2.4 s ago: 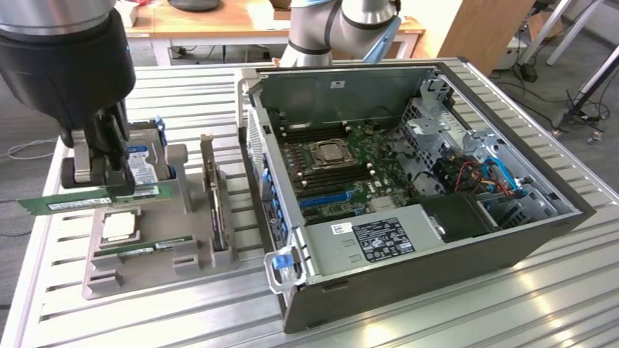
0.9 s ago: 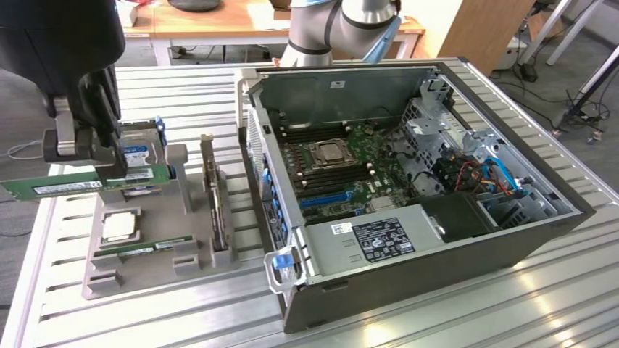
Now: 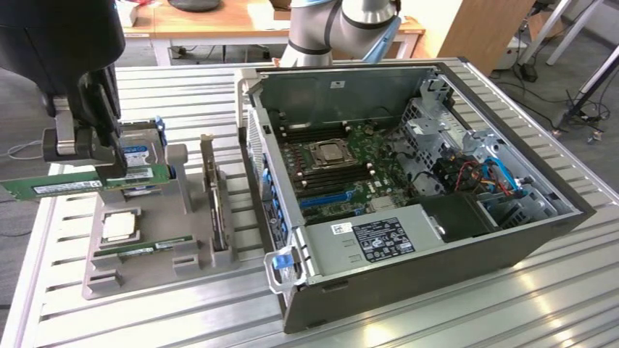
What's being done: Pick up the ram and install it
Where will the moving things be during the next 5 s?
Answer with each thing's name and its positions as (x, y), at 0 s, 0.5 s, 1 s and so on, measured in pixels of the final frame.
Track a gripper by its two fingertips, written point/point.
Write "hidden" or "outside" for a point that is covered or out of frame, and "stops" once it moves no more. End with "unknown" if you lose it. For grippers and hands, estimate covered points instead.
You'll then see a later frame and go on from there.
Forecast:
green RAM stick: (85, 182) (91, 181) (100, 180) (109, 179) (121, 177) (133, 176) (146, 174) (159, 173) (172, 171) (186, 169) (200, 167)
gripper: (114, 171)/(113, 172) (118, 170)/(118, 172) (127, 169)/(127, 171) (136, 168)/(136, 169) (148, 166)/(147, 168) (160, 165)/(160, 166) (171, 163)/(171, 165) (184, 162)/(184, 163) (197, 160)/(197, 161) (210, 158)/(210, 160) (224, 156)/(224, 158)

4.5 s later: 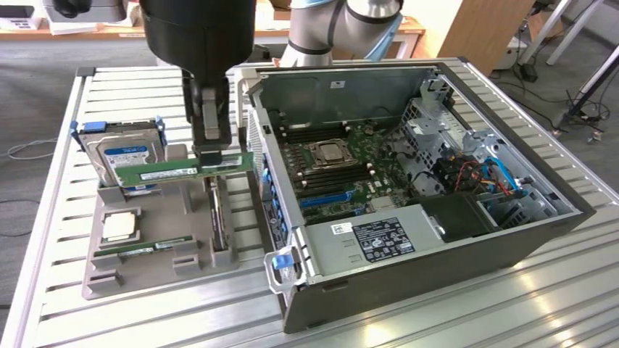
green RAM stick: (186, 169) (200, 167) (215, 166) (227, 164) (239, 162) (255, 159) (266, 158) (280, 156) (295, 155) (310, 152) (326, 150)
gripper: (210, 158)/(210, 160) (224, 156)/(224, 158) (237, 155)/(238, 156) (249, 153)/(250, 154) (261, 151)/(262, 153) (274, 150)/(274, 151) (287, 148)/(287, 149) (300, 146)/(301, 147) (315, 144)/(316, 145) (331, 142)/(331, 143) (345, 140)/(346, 141)

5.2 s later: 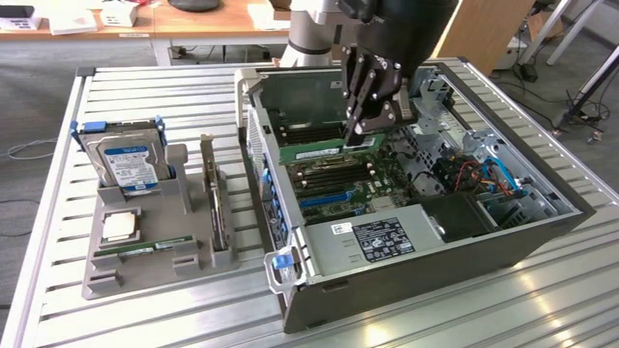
green RAM stick: (332, 149) (347, 147) (363, 144) (378, 142) (388, 141) (393, 140) (392, 137) (389, 134) (385, 129) (381, 125) (375, 119)
gripper: (351, 139)/(352, 140) (367, 137)/(367, 138) (381, 135)/(382, 136) (395, 134)/(396, 135) (407, 132)/(408, 133) (411, 132)/(412, 133) (411, 130)/(411, 131) (407, 127)/(408, 128) (403, 122)/(404, 123) (398, 116)/(399, 117) (393, 111)/(394, 112)

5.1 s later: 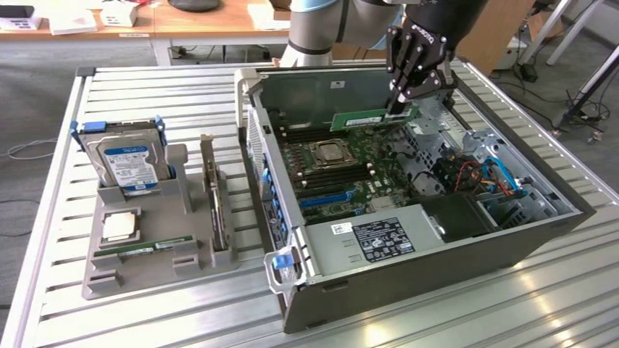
green RAM stick: (374, 118) (371, 113) (368, 109) (365, 106) (364, 103) (363, 103) (362, 104) (362, 106) stops
gripper: (393, 110)/(393, 111) (388, 105)/(389, 106) (385, 100)/(385, 101) (382, 96)/(382, 97) (380, 94)/(380, 95) (379, 94)/(380, 94) (379, 95)/(379, 96) stops

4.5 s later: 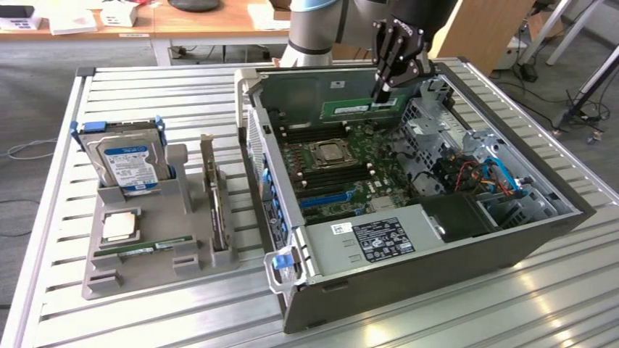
green RAM stick: (361, 108) (361, 109) (361, 110) (360, 112) (359, 114) (359, 115) (358, 117) (358, 119) (357, 121) stops
gripper: (378, 99)/(378, 99) (377, 100)/(378, 101) (377, 100)/(378, 101) (377, 101)/(377, 102) (376, 104)/(377, 104) (375, 106)/(376, 107) (375, 108)/(375, 109) (374, 110)/(374, 111) (373, 112)/(374, 113) stops

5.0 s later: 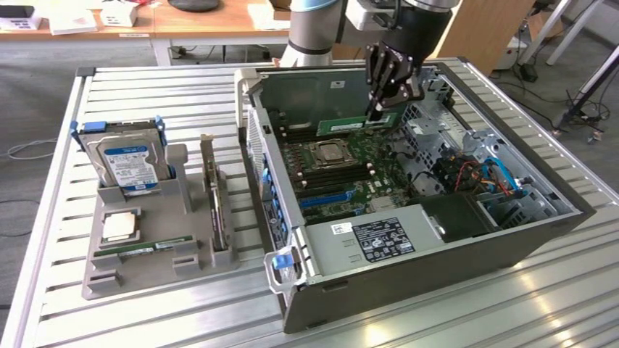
green RAM stick: (356, 125) (356, 127) (355, 128) (355, 131) (354, 133) stops
gripper: (372, 116)/(372, 117) (371, 119)/(371, 120) (370, 121)/(371, 122) (369, 124)/(370, 124) (368, 126)/(369, 127) (368, 129)/(368, 130) stops

